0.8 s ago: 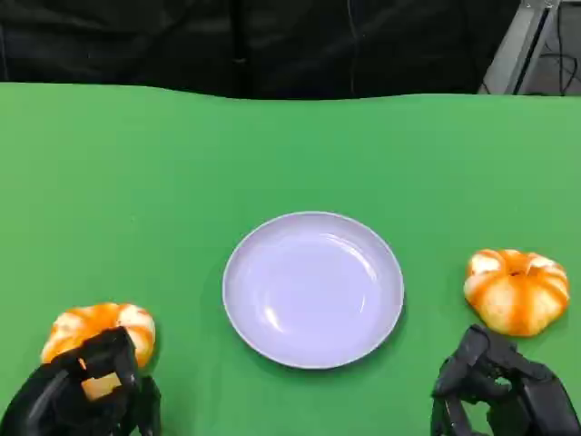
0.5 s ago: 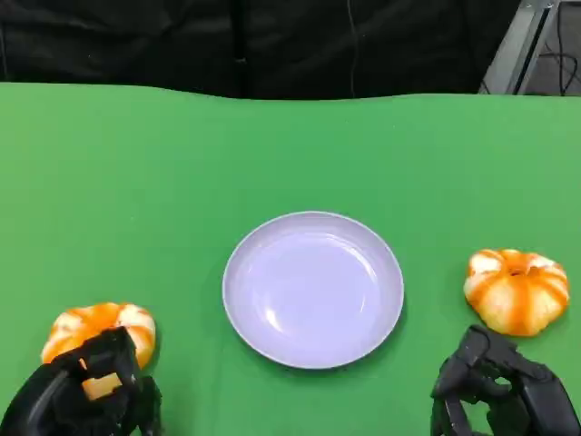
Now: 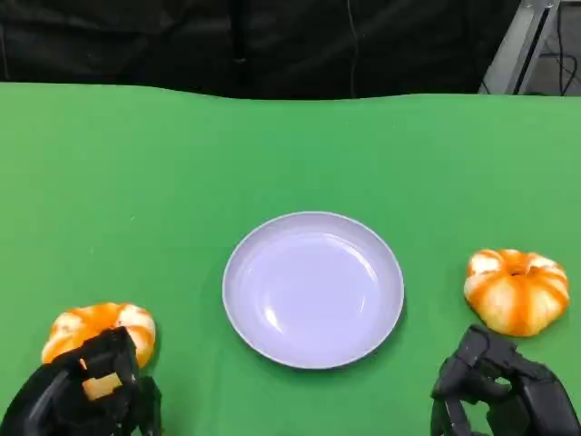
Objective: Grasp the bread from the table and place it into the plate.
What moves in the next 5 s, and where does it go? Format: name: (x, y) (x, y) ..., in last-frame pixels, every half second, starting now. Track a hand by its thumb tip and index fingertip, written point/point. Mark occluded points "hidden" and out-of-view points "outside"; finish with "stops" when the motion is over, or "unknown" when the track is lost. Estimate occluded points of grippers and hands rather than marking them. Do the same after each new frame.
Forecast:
orange-striped bread roll: (98, 349) (69, 319) (103, 337) (103, 337) (104, 332) (106, 327) (108, 323) (121, 313) (155, 269) (184, 242) (204, 240)
left black robot hand: (127, 356)/(123, 333) (123, 391)/(121, 291) (93, 401)/(96, 287) (103, 409)/(108, 301) (108, 381)/(112, 282) (112, 371)/(115, 284) (116, 364)/(117, 291) (129, 351)/(125, 288) (164, 308)/(156, 244) (194, 284)/(187, 217) (213, 282)/(209, 214)

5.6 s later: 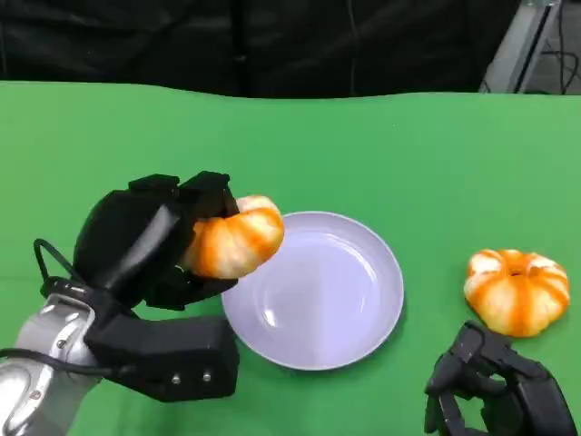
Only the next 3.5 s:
orange-striped bread roll: (229, 238) (275, 253) (287, 263) (293, 282) stops
left black robot hand: (235, 281)/(235, 212) (271, 292)/(282, 233) (274, 305)/(293, 247) (287, 320)/(320, 240) (299, 314)/(322, 225) (261, 290)/(291, 261) (144, 349)/(169, 335) (74, 385)/(95, 380)

